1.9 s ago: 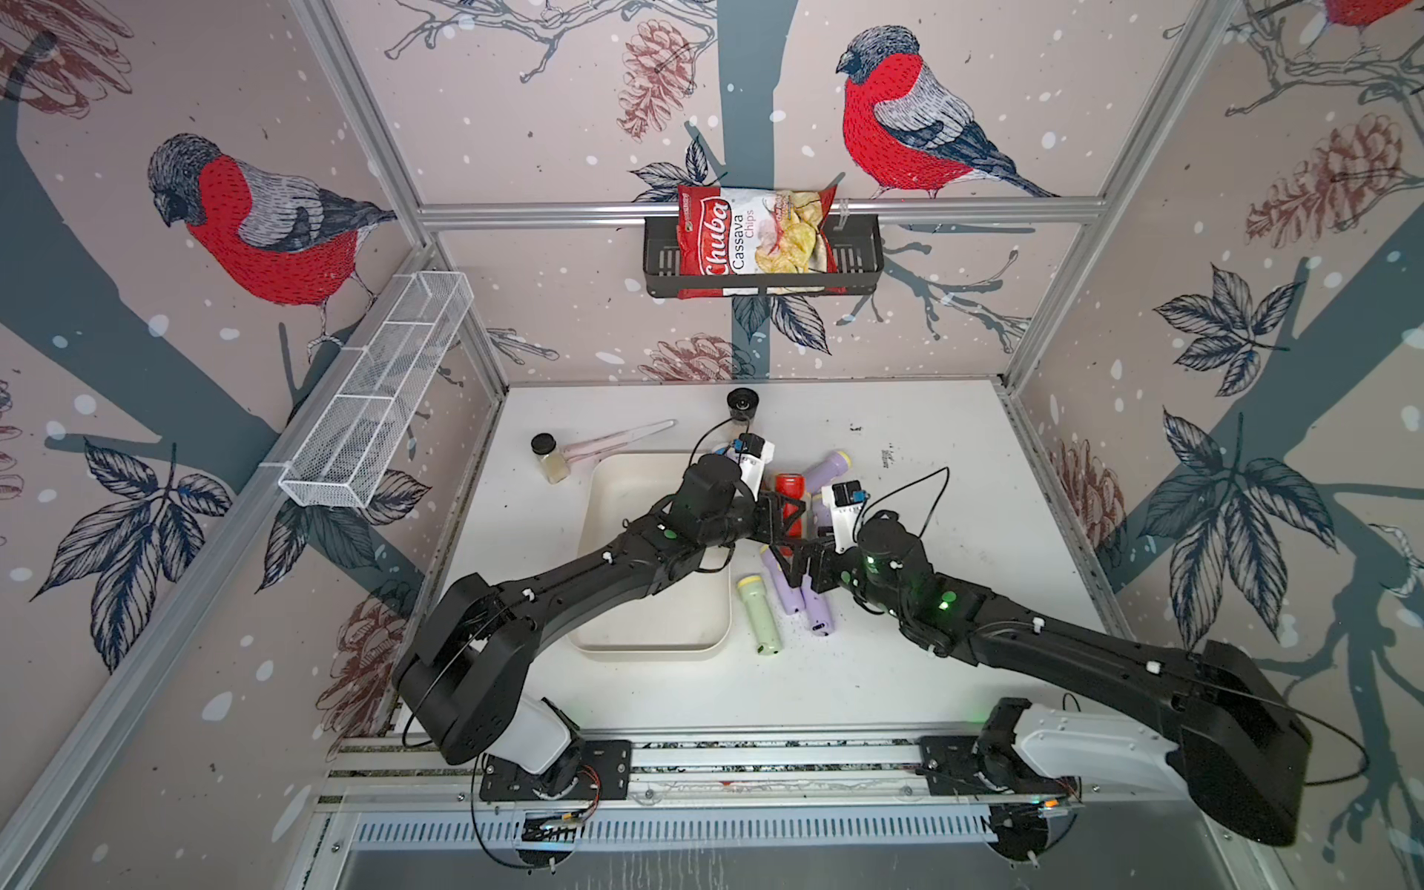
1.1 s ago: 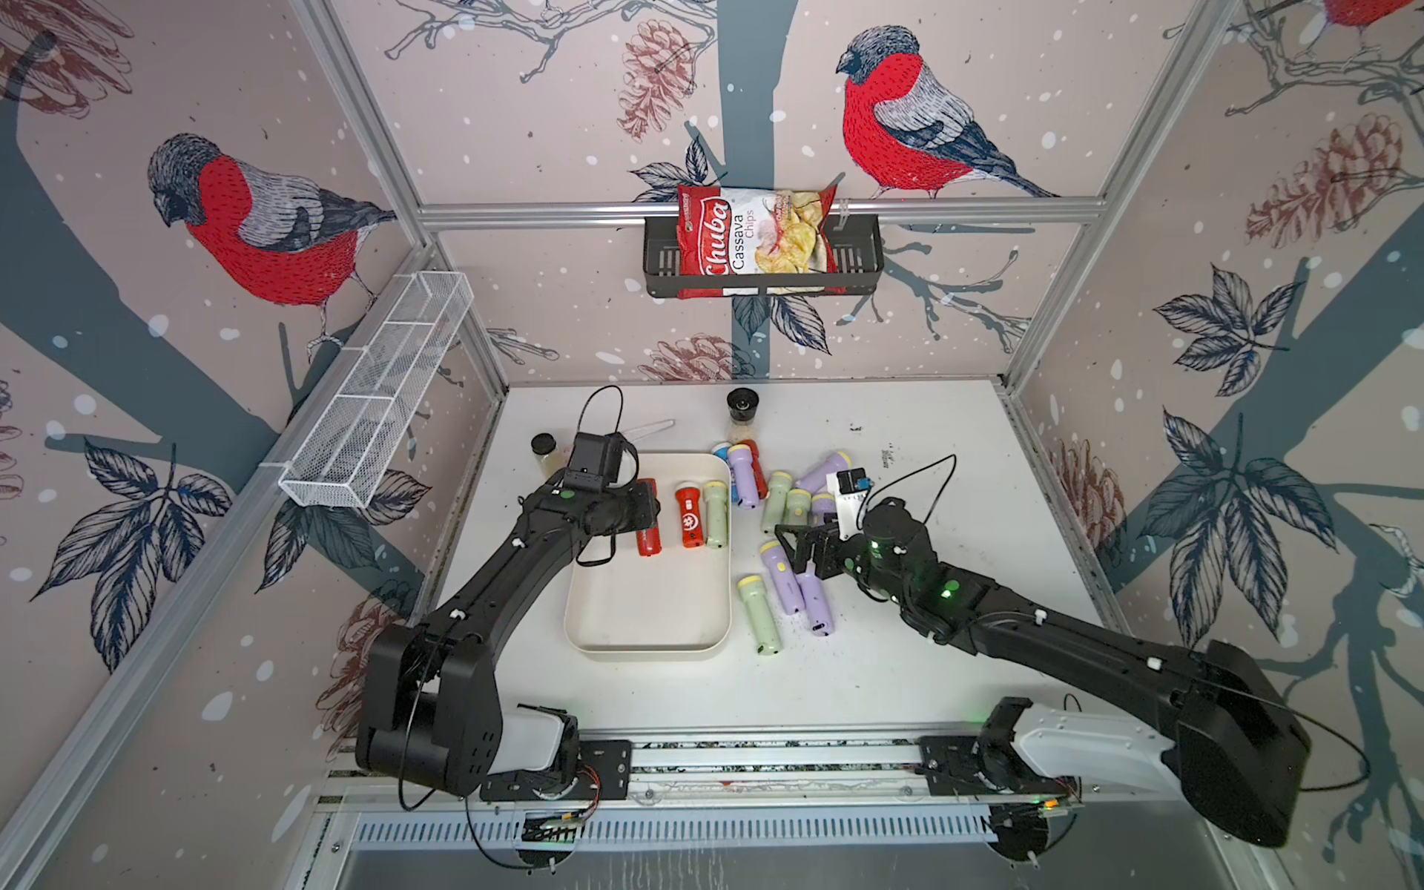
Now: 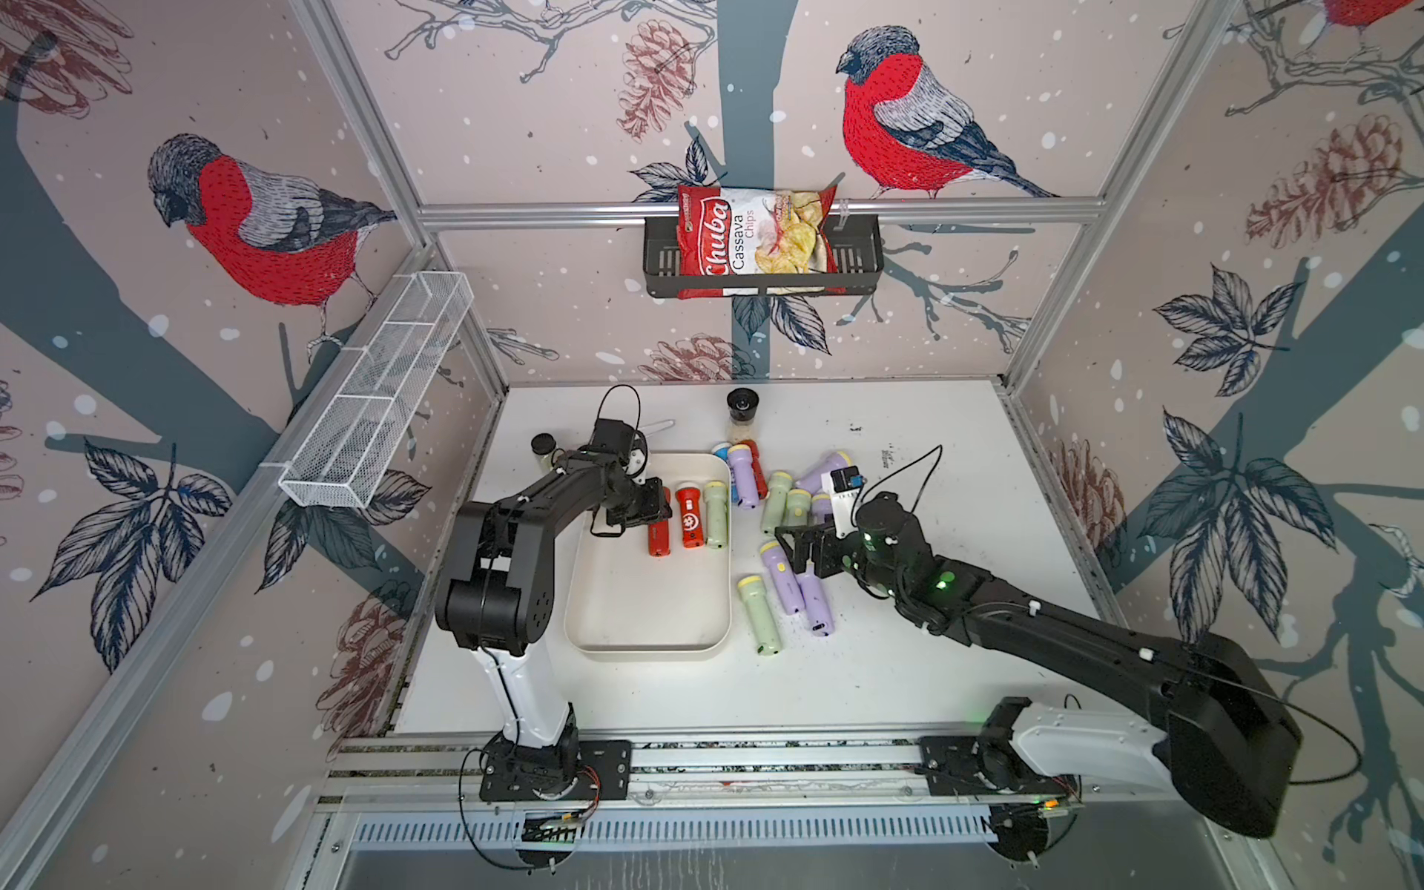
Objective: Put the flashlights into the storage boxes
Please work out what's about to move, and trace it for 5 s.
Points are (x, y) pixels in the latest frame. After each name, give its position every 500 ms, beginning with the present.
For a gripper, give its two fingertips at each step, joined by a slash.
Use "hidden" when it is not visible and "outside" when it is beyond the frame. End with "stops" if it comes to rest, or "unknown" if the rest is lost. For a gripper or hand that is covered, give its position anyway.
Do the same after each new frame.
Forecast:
robot's left gripper: (655, 517)/(670, 514) (665, 511)/(680, 507) (660, 510)/(686, 505) (654, 508)/(682, 502) (664, 513)/(692, 503) (666, 508)/(695, 498) (649, 493)/(682, 486) (639, 491)/(673, 486) (632, 488)/(668, 486) stops
robot's right gripper: (777, 531)/(824, 518) (779, 532)/(826, 519) (779, 531)/(827, 519) (782, 529)/(830, 518) (789, 529)/(837, 520) (794, 527)/(842, 520) (808, 515)/(855, 512) (838, 493)/(885, 498) (809, 484)/(849, 491) (766, 484)/(798, 483) (740, 481)/(768, 475)

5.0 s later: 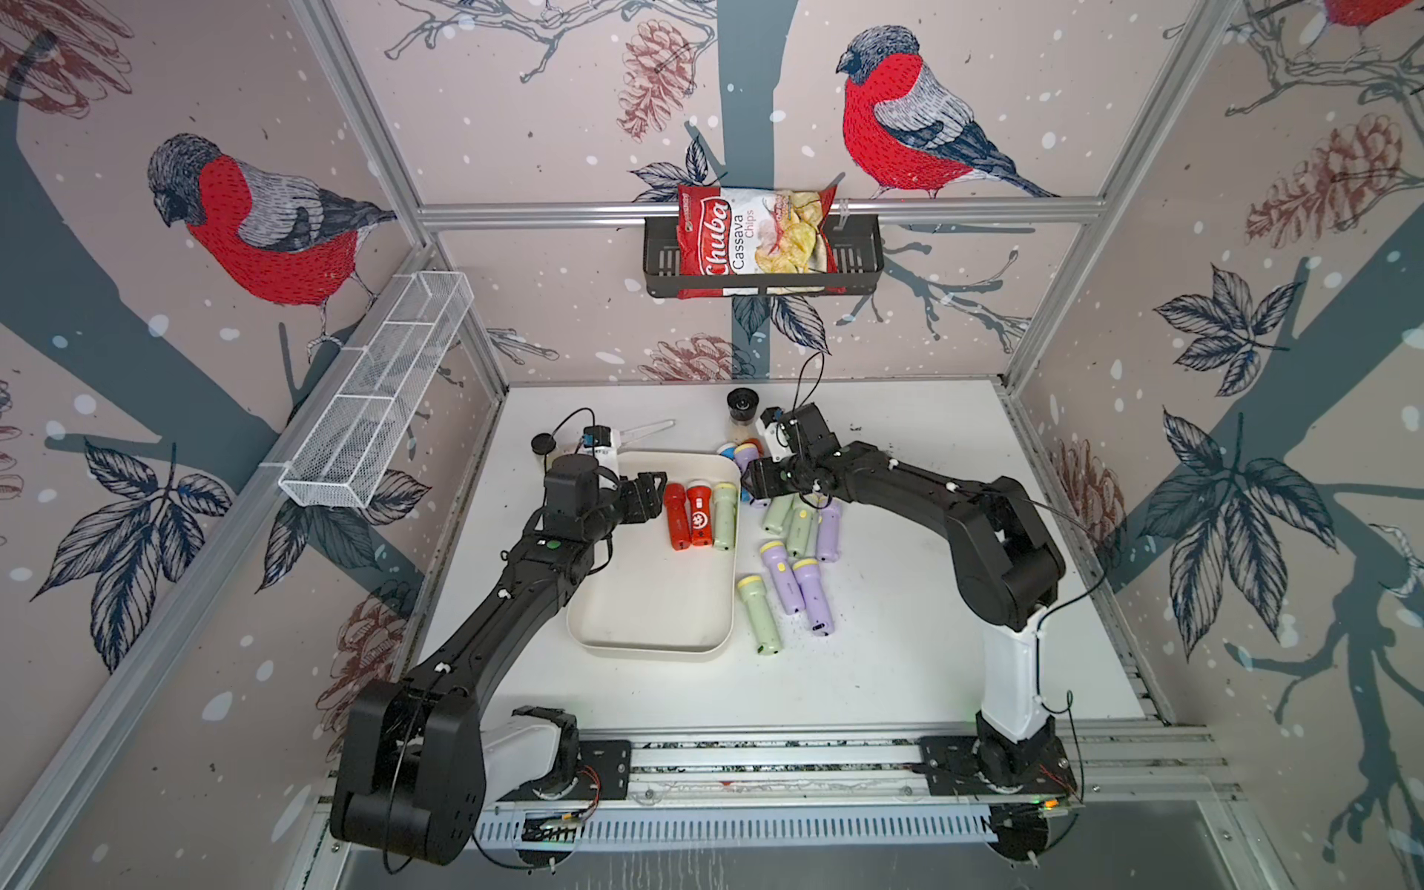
purple flashlight: (750, 472) (754, 472) (772, 478) (804, 493) (805, 505) (788, 510) (752, 510) (714, 511) (688, 513) (673, 517) (658, 520)
robot's left gripper: (629, 479)/(664, 476) (629, 479)/(665, 476) (629, 476)/(664, 473) (671, 487)/(701, 488) (740, 486)/(766, 490) (772, 491)/(794, 492) (776, 488)/(790, 489) (736, 483)/(753, 482) (641, 499)/(663, 495) (627, 500)/(648, 494) (640, 503)/(666, 495)
robot's right gripper: (741, 482)/(769, 476) (745, 475)/(765, 472) (764, 482)/(782, 479) (797, 501)/(815, 501) (798, 510)/(814, 506) (782, 519)/(798, 512) (775, 522)/(792, 513) (772, 523)/(818, 503) (779, 520)/(824, 504) stops

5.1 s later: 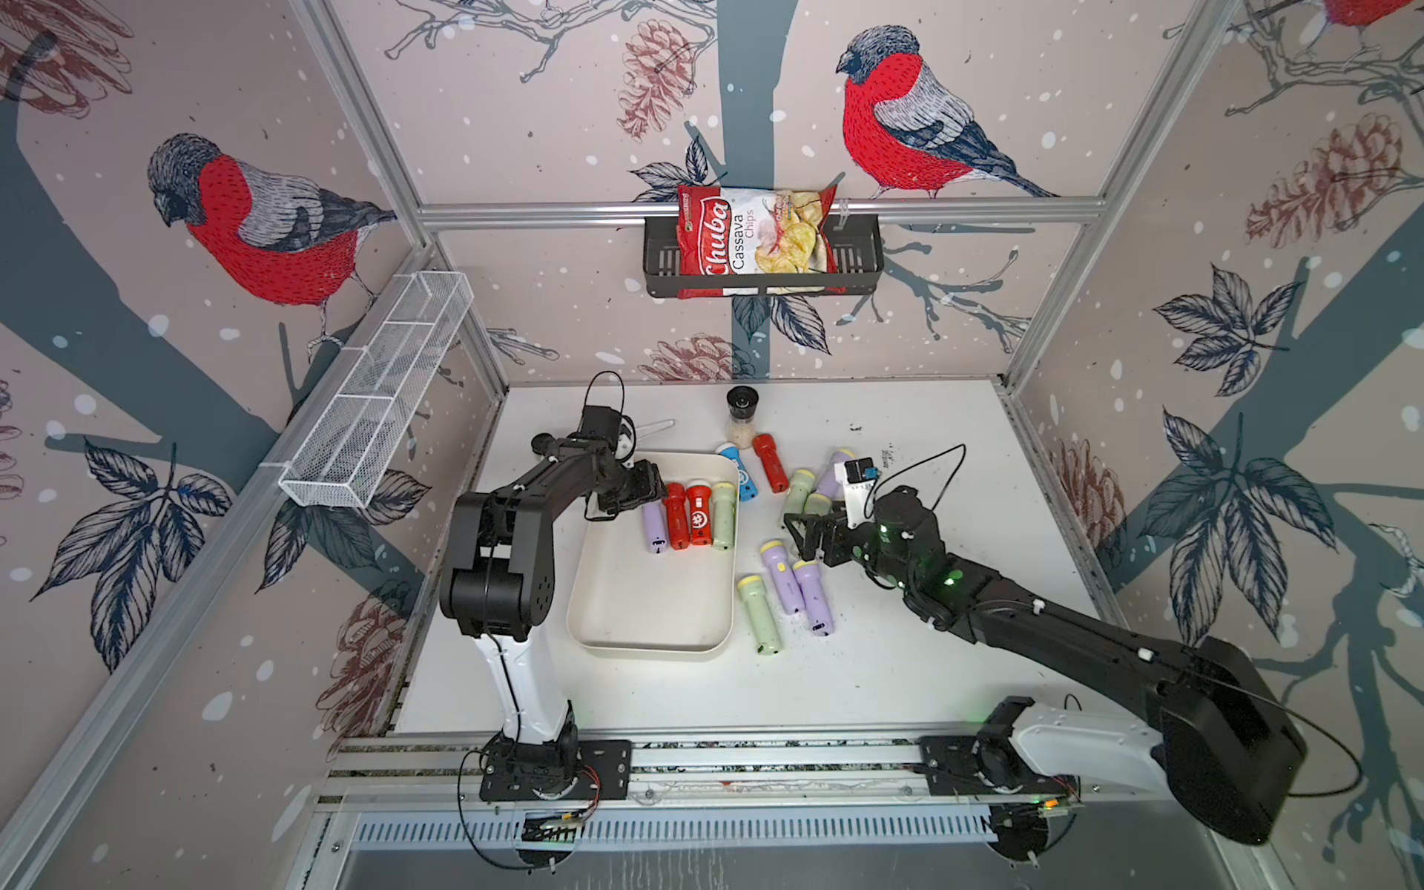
red flashlight: (770, 463) (770, 463) (770, 463) (770, 463) (769, 463) (773, 459) (786, 457) (803, 473) (812, 492) (803, 497) (787, 494)
robot's left gripper: (639, 501)/(666, 493) (627, 467)/(656, 459) (623, 493)/(653, 490) (624, 494)/(654, 490) (625, 491)/(655, 486) (626, 488)/(654, 484) (654, 486)/(681, 484) (695, 486)/(719, 488) (735, 487)/(758, 491) (762, 484)/(785, 490) (776, 483)/(799, 487)
robot's right gripper: (786, 517)/(831, 505) (792, 502)/(839, 493) (774, 474)/(821, 469) (758, 470)/(794, 463) (760, 474)/(787, 467) (768, 474)/(786, 468) (781, 469)/(800, 463) (790, 494)/(809, 487) (803, 509)/(822, 503) (789, 515)/(806, 509) (775, 510)/(792, 503)

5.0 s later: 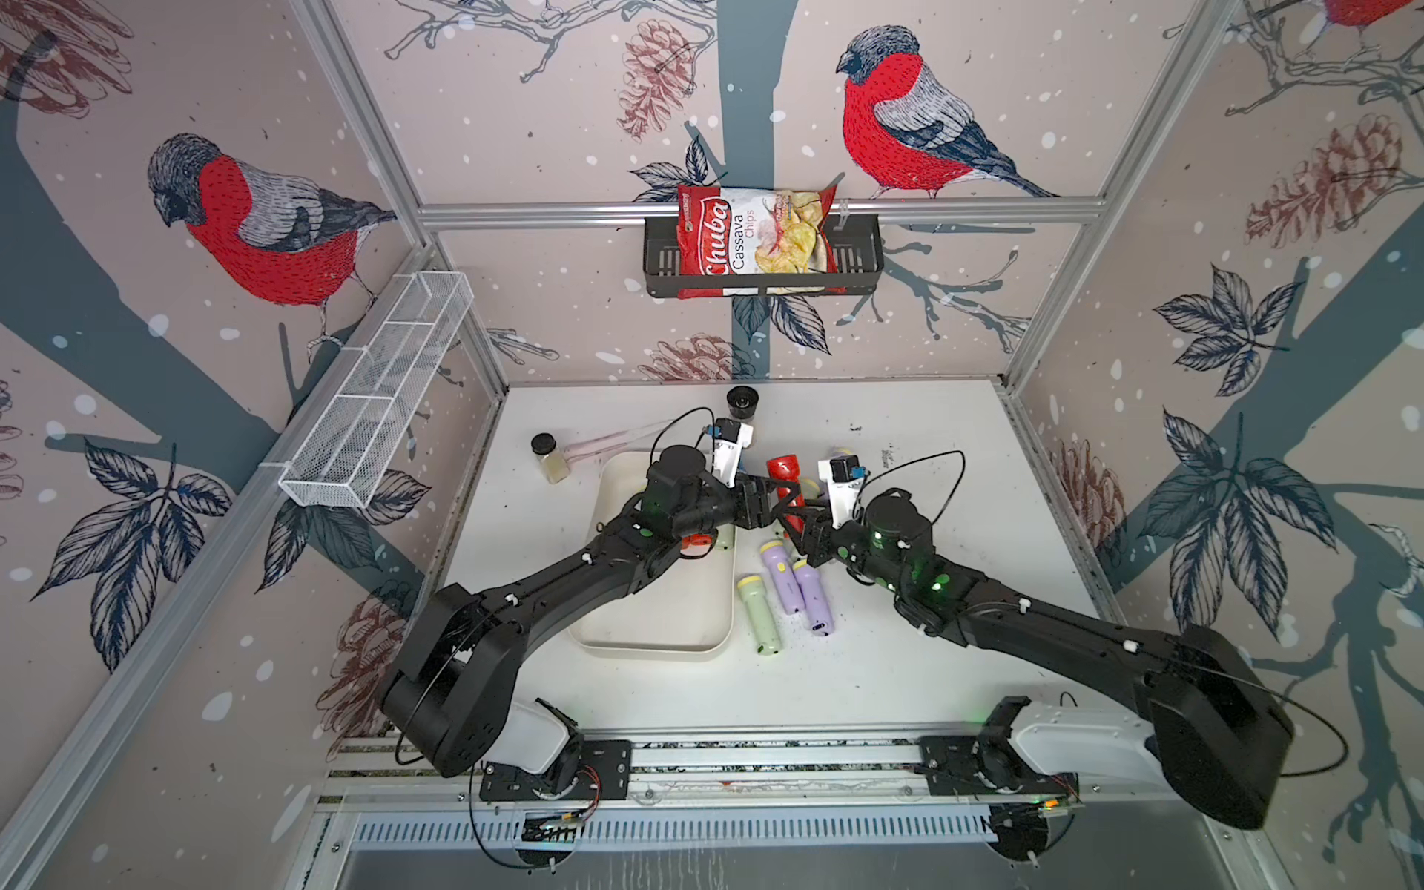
red flashlight: (788, 494) (779, 494) (756, 496) (709, 548) (710, 583) stops
robot's left gripper: (776, 483)/(799, 488) (778, 478)/(795, 479) (749, 476)/(766, 476) (704, 540)/(725, 536) (700, 572)/(722, 569) (701, 576)/(726, 573) (701, 556)/(728, 552) (695, 522)/(724, 520) (712, 497)/(741, 498) (729, 477)/(757, 478) (731, 476)/(759, 477)
robot's right gripper: (776, 510)/(792, 503) (765, 513)/(781, 506) (753, 519)/(796, 500) (767, 518)/(812, 501) (769, 520)/(814, 505) (768, 519)/(813, 504) (775, 517)/(821, 502) (802, 503)/(854, 495) (838, 482)/(888, 485) (856, 462)/(905, 478) (833, 513)/(869, 528)

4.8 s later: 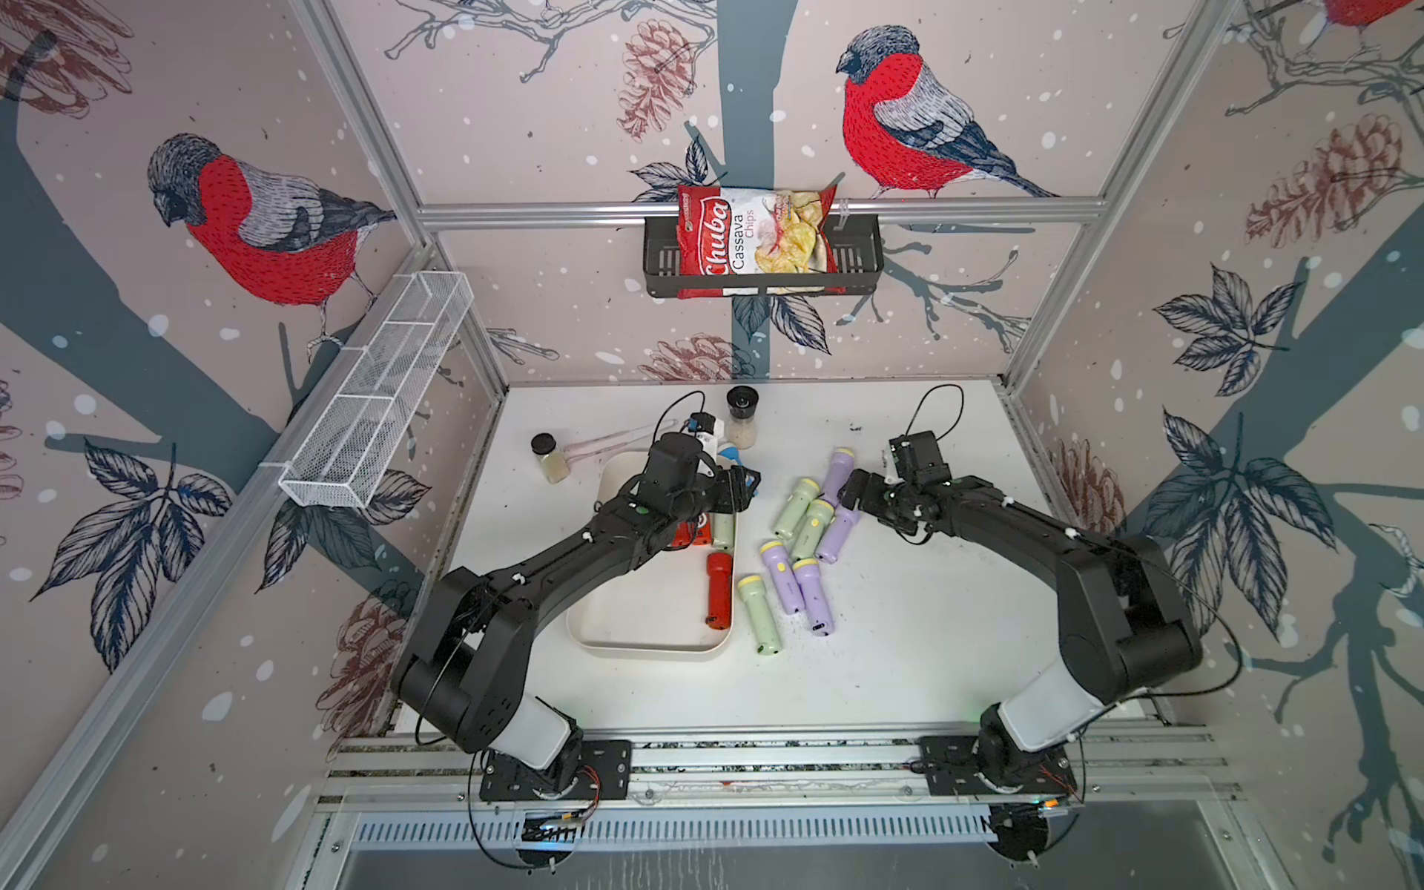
purple flashlight: (839, 530) (839, 530) (852, 532) (857, 525) (877, 518) (866, 503) (838, 501) (815, 500) (795, 499) (765, 502) (736, 504)
robot's left gripper: (731, 476)/(759, 477) (730, 479)/(759, 479) (729, 479)/(757, 480) (728, 482)/(756, 483) (728, 483)/(756, 485) (751, 483)/(777, 488) (768, 485)/(792, 490) (788, 491)/(812, 499) (795, 494)/(815, 500) (790, 495)/(805, 498) (744, 493)/(760, 494)
robot's right gripper: (838, 495)/(880, 513) (824, 529)/(856, 541) (835, 542)/(867, 551) (845, 552)/(868, 556) (860, 544)/(881, 549) (846, 526)/(863, 527) (820, 524)/(836, 522) (800, 527)/(816, 523) (781, 527)/(799, 521) (772, 529)/(791, 522) (769, 526)/(817, 512)

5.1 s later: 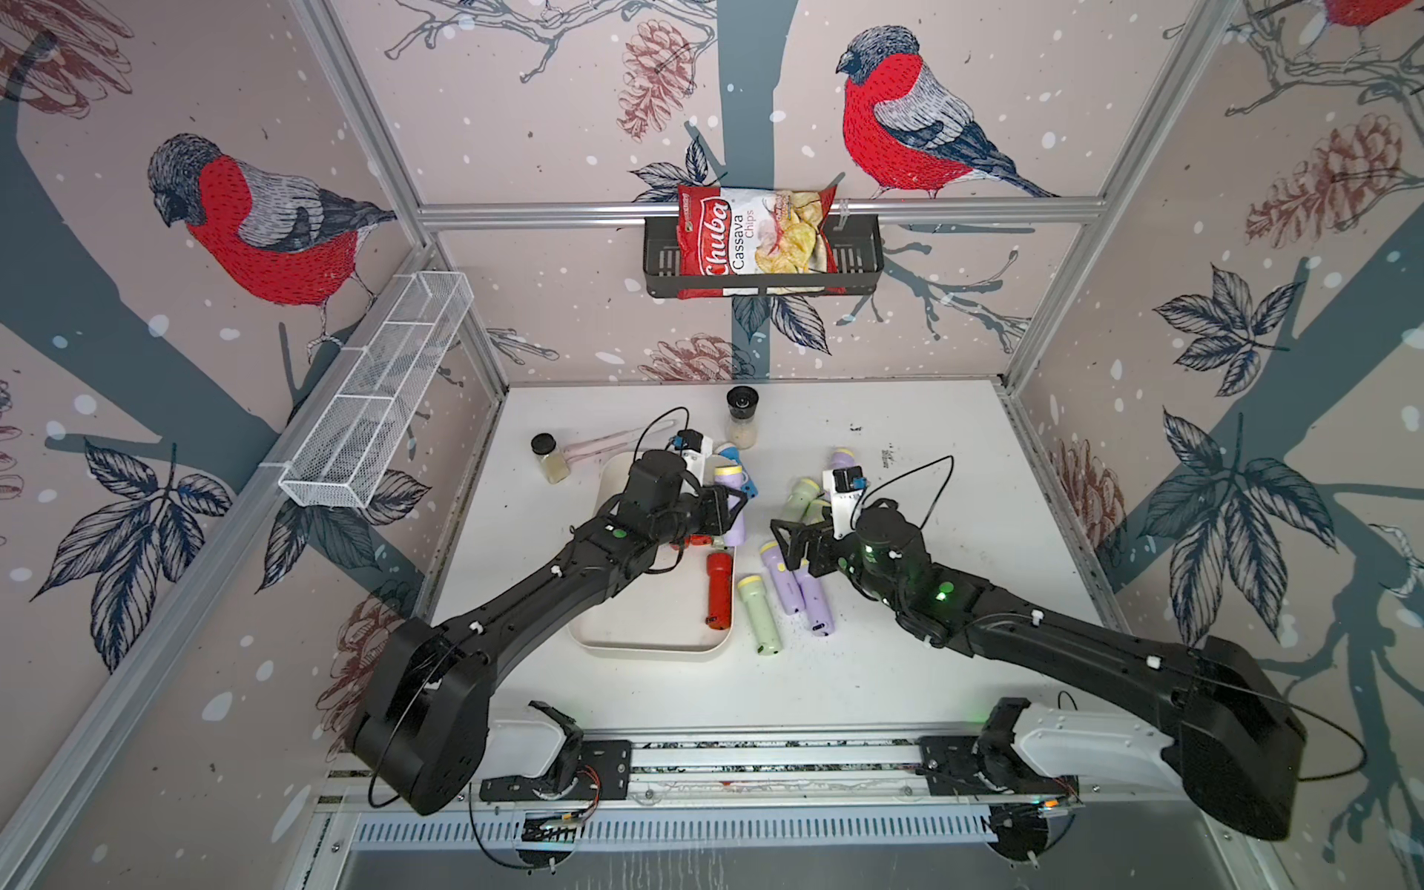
purple flashlight: (730, 505) (698, 549) (695, 577) (690, 591) stops
robot's left gripper: (729, 497)/(746, 497) (694, 549)/(711, 548) (698, 569)/(715, 568) (687, 587)/(705, 585) (683, 586)/(707, 584) (679, 556)/(709, 554) (686, 523)/(714, 521) (695, 516)/(722, 513) stops
robot's right gripper: (773, 522)/(822, 510) (794, 508)/(836, 505) (793, 509)/(834, 506) (794, 510)/(836, 507) (795, 511)/(837, 508) (800, 509)/(844, 506) (808, 530)/(860, 529) (803, 598)/(855, 592) (804, 619)/(847, 609) (811, 616)/(842, 607) (820, 616)/(841, 610)

